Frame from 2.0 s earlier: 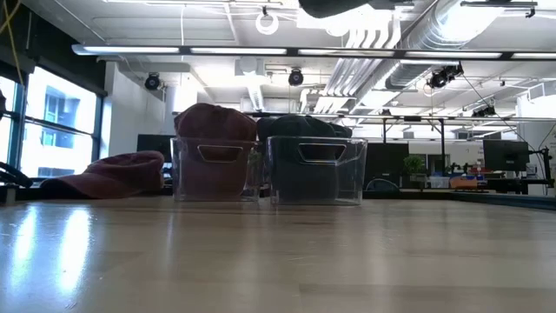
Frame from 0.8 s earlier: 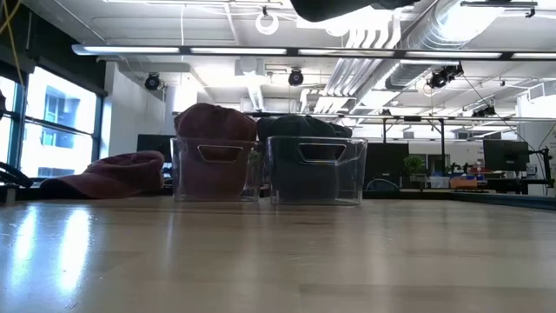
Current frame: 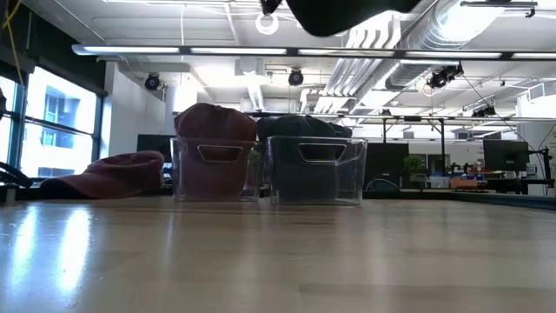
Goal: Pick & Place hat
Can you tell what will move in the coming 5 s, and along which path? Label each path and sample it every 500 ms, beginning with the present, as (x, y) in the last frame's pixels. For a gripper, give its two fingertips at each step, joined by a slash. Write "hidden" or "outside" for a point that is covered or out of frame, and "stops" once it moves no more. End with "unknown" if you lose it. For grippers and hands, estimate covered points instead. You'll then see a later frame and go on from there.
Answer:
dark green cap: (343, 11) (369, 37) (323, 83) (320, 115) (311, 128) (310, 136) (310, 139) (310, 139) (311, 137) (313, 129) (312, 139)
robot's left gripper: outside (255, 49)/(255, 37) (231, 52)/(232, 47) (229, 29)/(230, 23) (235, 22)/(237, 15) (234, 20)/(235, 12) (237, 41)/(237, 35) (286, 45)/(288, 44) (287, 99)/(292, 93) (300, 89)/(299, 82) (288, 102)/(288, 102)
robot's right gripper: outside outside (338, 40)/(337, 40) (331, 80)/(330, 80) (321, 101)/(320, 100) (309, 103)/(305, 101) (325, 71)/(322, 75) (356, 79)/(353, 84) (346, 98)/(342, 104) (356, 96)/(355, 97) (348, 96)/(348, 97)

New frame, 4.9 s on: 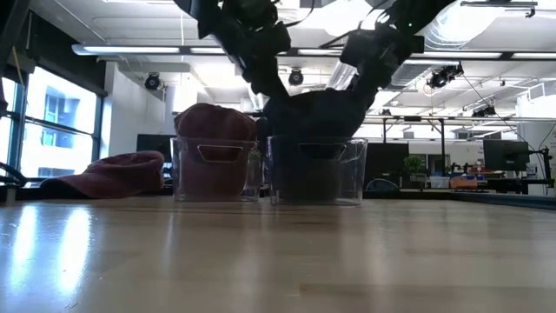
dark green cap: (313, 137) (307, 146) (308, 154) stops
maroon cap: (113, 177) (113, 177) (113, 177) (113, 177) (113, 177) (113, 177) (113, 177) (113, 177) (114, 177) (114, 177) (125, 152)
robot's left gripper: (290, 102)/(290, 102) (277, 104)/(277, 104) (264, 99)/(265, 96) (271, 117)/(271, 115) (263, 111)/(265, 110) (200, 89)/(203, 87) (132, 105)/(145, 107) (137, 133)/(146, 135) (139, 150)/(146, 153) (146, 152)/(149, 153) (135, 135)/(135, 135)
robot's right gripper: (351, 98)/(351, 98) (325, 103)/(325, 103) (329, 94)/(331, 101) (352, 116)/(352, 120) (350, 100)/(351, 104) (337, 88)/(337, 91) (337, 86)/(337, 90) (337, 82)/(337, 87) (336, 78)/(336, 83) (335, 78)/(336, 84) (340, 59)/(340, 65)

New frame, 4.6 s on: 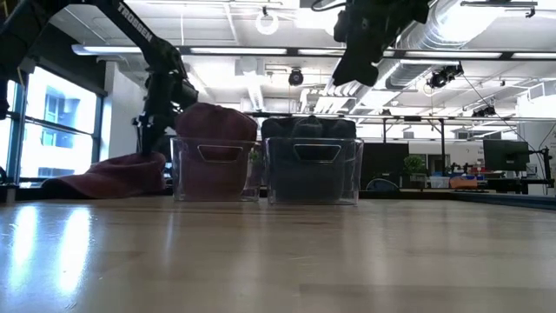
maroon cap: (115, 177) (127, 146) (140, 115) (180, 80) (239, 42) (248, 24) (254, 16) (251, 10) (256, 4) (261, 6) (266, 8)
robot's left gripper: (146, 152)/(147, 153) (132, 123)/(132, 123) (151, 68)/(151, 68) (175, 16)/(175, 16) outside outside outside outside outside outside outside
robot's right gripper: (336, 78)/(336, 83) (340, 52)/(340, 58) (332, 39)/(332, 45) (320, 9)/(318, 20) (307, 47)/(305, 66) (284, 20)/(285, 40) (281, 13)/(281, 36) outside outside outside outside

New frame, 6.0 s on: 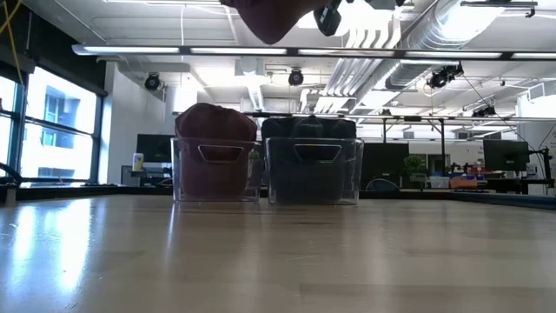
maroon cap: (272, 15) hidden hidden hidden hidden hidden hidden hidden (276, 5) (284, 9) (294, 14)

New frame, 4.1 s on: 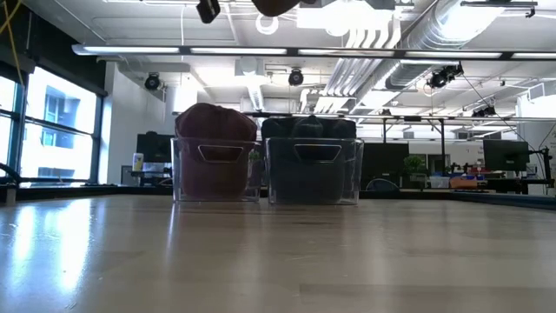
maroon cap: (276, 5) (286, 10) (295, 14) (299, 13) (299, 10) (291, 22) (291, 22) (293, 18) (294, 8) (295, 9) (301, 10)

